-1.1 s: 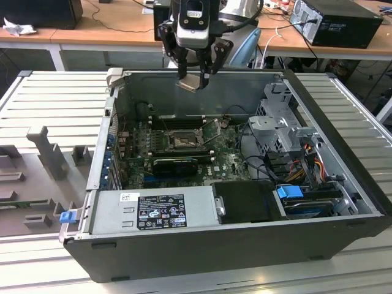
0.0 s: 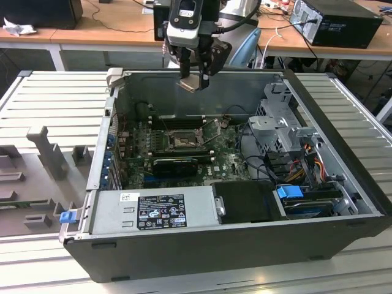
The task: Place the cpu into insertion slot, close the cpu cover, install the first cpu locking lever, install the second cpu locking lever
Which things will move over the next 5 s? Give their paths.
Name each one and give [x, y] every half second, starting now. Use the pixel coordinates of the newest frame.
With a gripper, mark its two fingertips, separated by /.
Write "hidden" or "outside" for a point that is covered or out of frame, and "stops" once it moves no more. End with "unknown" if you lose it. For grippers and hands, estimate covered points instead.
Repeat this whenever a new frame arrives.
gripper: [202, 89]/[186, 80] [202, 90]/[187, 80] [202, 90]/[188, 80] [202, 91]/[189, 80] [202, 91]/[190, 80] [201, 92]/[192, 80] [201, 93]/[193, 80] [201, 93]/[194, 81] [200, 94]/[195, 81] stops

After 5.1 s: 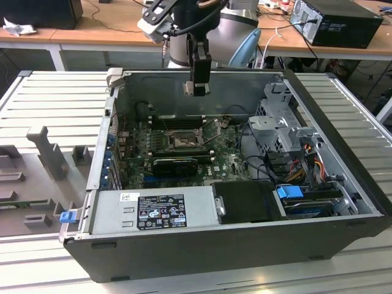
silver square CPU: [197, 89] [196, 91] [196, 93] [196, 95] [196, 96] [196, 98] [196, 99] [196, 101] [195, 102] stops
gripper: [199, 97]/[196, 84] [199, 100]/[196, 87] [198, 102]/[196, 89] [198, 103]/[196, 90] [198, 105]/[195, 92] [198, 106]/[195, 93] [198, 107]/[195, 94] [198, 109]/[195, 96] [197, 110]/[195, 97] stops

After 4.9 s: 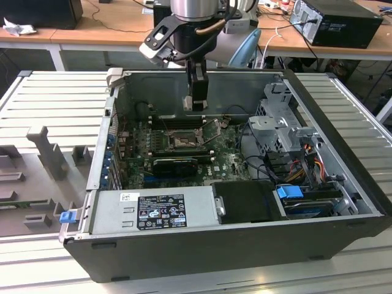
silver square CPU: [195, 104] [195, 106] [195, 107] [194, 108] [194, 110] [194, 111] [194, 112] [194, 114] [194, 116] stops
gripper: [197, 112]/[195, 99] [197, 113]/[195, 100] [197, 114]/[195, 102] [197, 117]/[194, 104] [197, 118]/[194, 105] [196, 119]/[194, 106] [196, 121]/[194, 108] [196, 122]/[194, 109] [196, 124]/[194, 111] stops

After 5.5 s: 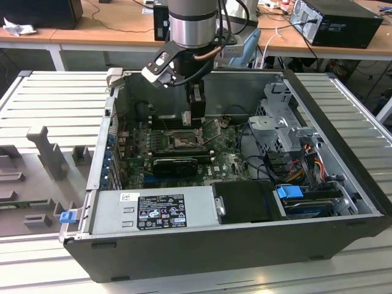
silver square CPU: [193, 119] [193, 121] [192, 123] [192, 126] [191, 129] [189, 132] [188, 135] [187, 137] [186, 137] stops
gripper: [196, 127]/[193, 114] [195, 129]/[193, 116] [195, 132]/[193, 119] [194, 134]/[192, 121] [192, 137]/[190, 124] [192, 141]/[190, 128] [190, 144]/[188, 131] [187, 144]/[185, 132] [185, 147]/[184, 134] stops

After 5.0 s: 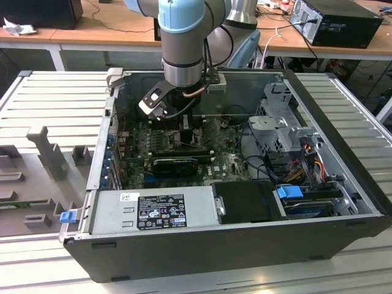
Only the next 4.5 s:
gripper: [185, 148]/[184, 135] [185, 148]/[184, 135] [186, 147]/[184, 132] [185, 143]/[185, 136] [185, 139]/[185, 138] [185, 137]/[185, 137] [185, 137]/[185, 137] [189, 136]/[189, 136] [189, 133]/[189, 133] [189, 132]/[189, 132]

